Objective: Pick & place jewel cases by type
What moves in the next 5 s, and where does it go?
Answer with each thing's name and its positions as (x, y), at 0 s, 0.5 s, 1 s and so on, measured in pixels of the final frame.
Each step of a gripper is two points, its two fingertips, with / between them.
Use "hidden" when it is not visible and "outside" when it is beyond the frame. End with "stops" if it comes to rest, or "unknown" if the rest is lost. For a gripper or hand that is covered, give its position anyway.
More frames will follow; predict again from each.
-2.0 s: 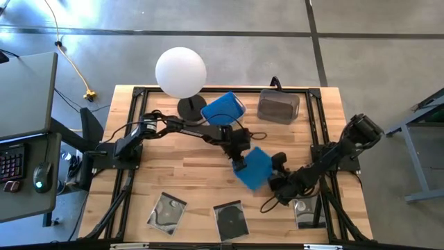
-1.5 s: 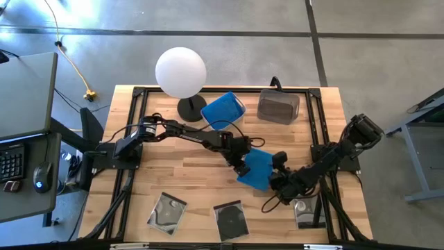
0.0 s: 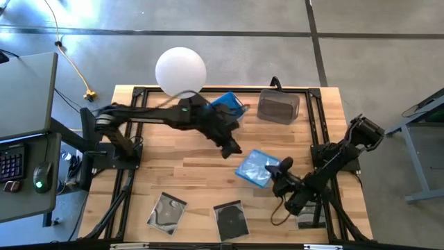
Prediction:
blue jewel case: (258, 168) (243, 144) (231, 119) (225, 113) (223, 109) stops
robot's left gripper: (240, 149)/(241, 152) (224, 131)/(224, 135) (221, 132)/(220, 137) (213, 126)/(212, 132) (209, 129)/(209, 134) (209, 129)/(208, 135) (198, 136)/(200, 141) (181, 197)/(183, 202) (176, 203)/(179, 207) (173, 201)/(176, 205) (173, 197)/(177, 201)
robot's right gripper: (265, 167)/(265, 166) (251, 144)/(252, 143) (241, 119)/(241, 118) (241, 116)/(240, 115) (238, 110)/(235, 106) (227, 98)/(224, 93) (234, 141)/(229, 135) (239, 160)/(234, 155) (240, 153)/(235, 147) stops

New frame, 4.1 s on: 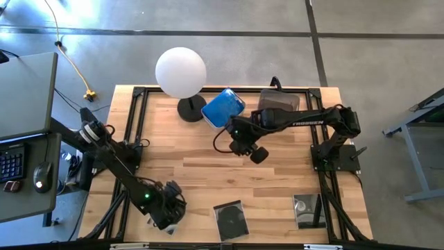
black jewel case: (167, 213) (167, 213) (167, 213) (176, 200) (198, 176) (200, 174) (201, 173) (203, 173) (204, 172) stops
robot's left gripper: (177, 200)/(180, 204) (173, 199)/(176, 203) (174, 197)/(177, 201) (183, 186)/(187, 190) (203, 159)/(206, 162) (201, 156)/(205, 159) (184, 167)/(189, 168) (190, 167)/(194, 167) (194, 169)/(198, 170) (197, 171)/(200, 171) (198, 172)/(201, 173)
robot's right gripper: (240, 153)/(235, 147) (239, 153)/(234, 147) (238, 153)/(233, 147) (237, 157)/(232, 152) (242, 171)/(237, 165) (226, 165)/(223, 160) (222, 180)/(218, 174) (218, 174)/(215, 169) (219, 172)/(216, 167) stops

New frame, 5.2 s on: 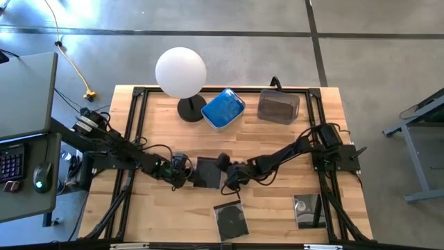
black jewel case: (208, 173) (213, 177) (217, 181) (216, 185) (216, 188) (220, 192) (224, 196) (227, 199) stops
robot's left gripper: (198, 172)/(201, 172) (200, 172)/(203, 173) (207, 175)/(209, 176) (205, 184)/(208, 185) (206, 184)/(209, 185) (209, 188)/(212, 188) (212, 194)/(215, 195) (214, 194)/(218, 195) (214, 195)/(217, 196) (215, 195)/(218, 196) (218, 194)/(222, 195)
robot's right gripper: (221, 169)/(217, 166) (225, 174)/(220, 171) (230, 182)/(226, 179) (230, 180)/(226, 176) (229, 185)/(225, 181) (235, 196)/(231, 192) (245, 204)/(240, 200) (242, 211)/(236, 205) (248, 202)/(241, 197) (246, 196)/(240, 192) (243, 195)/(238, 191)

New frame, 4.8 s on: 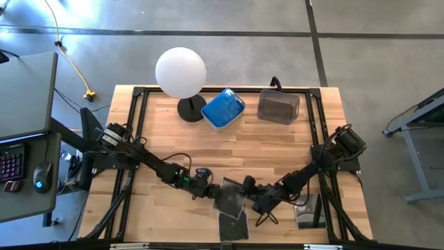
black jewel case: (230, 198) (230, 198) (235, 193) (239, 191) (243, 185) (253, 163) (268, 131) (279, 104) (279, 100) (279, 104) (279, 108)
robot's left gripper: (218, 194)/(221, 195) (218, 194)/(221, 195) (224, 189)/(227, 190) (223, 194)/(226, 194) (233, 176)/(235, 177) (235, 160)/(235, 162) (230, 155)/(229, 158) (229, 158)/(228, 161) stops
robot's right gripper: (244, 196)/(239, 191) (241, 197)/(237, 193) (238, 189)/(237, 188) (239, 185)/(239, 185) (246, 178)/(246, 178) (252, 165)/(252, 165) (266, 131)/(266, 131) (283, 102)/(284, 101) (282, 105)/(283, 104) (281, 106)/(284, 103) (272, 105)/(275, 101)

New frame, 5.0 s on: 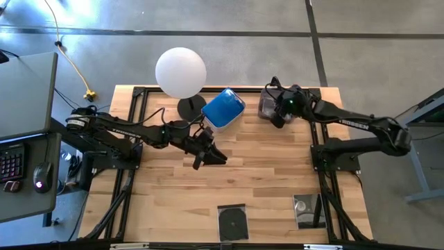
black jewel case: (233, 223) (233, 223) (233, 223) (230, 221) (225, 188) (225, 181) stops
black jewel case: (309, 211) (309, 211) (309, 211) (309, 211) (309, 211) (309, 211) (309, 211) (309, 211) (302, 206) (299, 204) (290, 202)
robot's left gripper: (228, 160)/(227, 163) (217, 179)/(216, 183) (217, 177)/(217, 182) (209, 203)/(209, 208) (210, 199)/(212, 203) (212, 175)/(216, 178) (224, 172)/(226, 175) (224, 175)/(226, 178) stops
robot's right gripper: (272, 105)/(275, 101) (257, 157)/(255, 150) (255, 209)/(250, 203) (240, 214)/(235, 209) (229, 176)/(227, 170) (243, 183)/(240, 177) (283, 197)/(278, 189) (307, 202)/(304, 194) (295, 201)/(293, 193) (276, 200)/(272, 193) (293, 200)/(289, 193)

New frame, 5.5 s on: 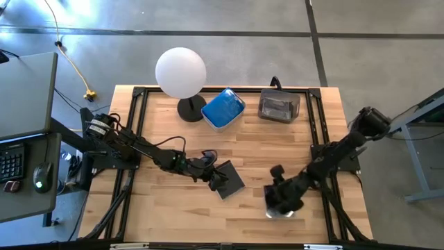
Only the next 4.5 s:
black jewel case: (279, 201) (258, 190) stops
robot's left gripper: (227, 176)/(229, 179) (219, 169)/(222, 171) (216, 159)/(219, 161) (213, 162)/(217, 164) (214, 164)/(218, 166) (211, 159)/(214, 161) (216, 167)/(219, 169) (219, 170)/(222, 172) (219, 172)/(222, 174) (219, 175)/(222, 177)
robot's right gripper: (273, 197)/(269, 190) (253, 186)/(250, 178) (240, 192)/(238, 185) (230, 191)/(228, 185) (232, 190)/(230, 183) (234, 190)/(231, 184) (234, 188)/(231, 182) (235, 189)/(231, 183) (235, 188)/(232, 182) (241, 186)/(237, 180)

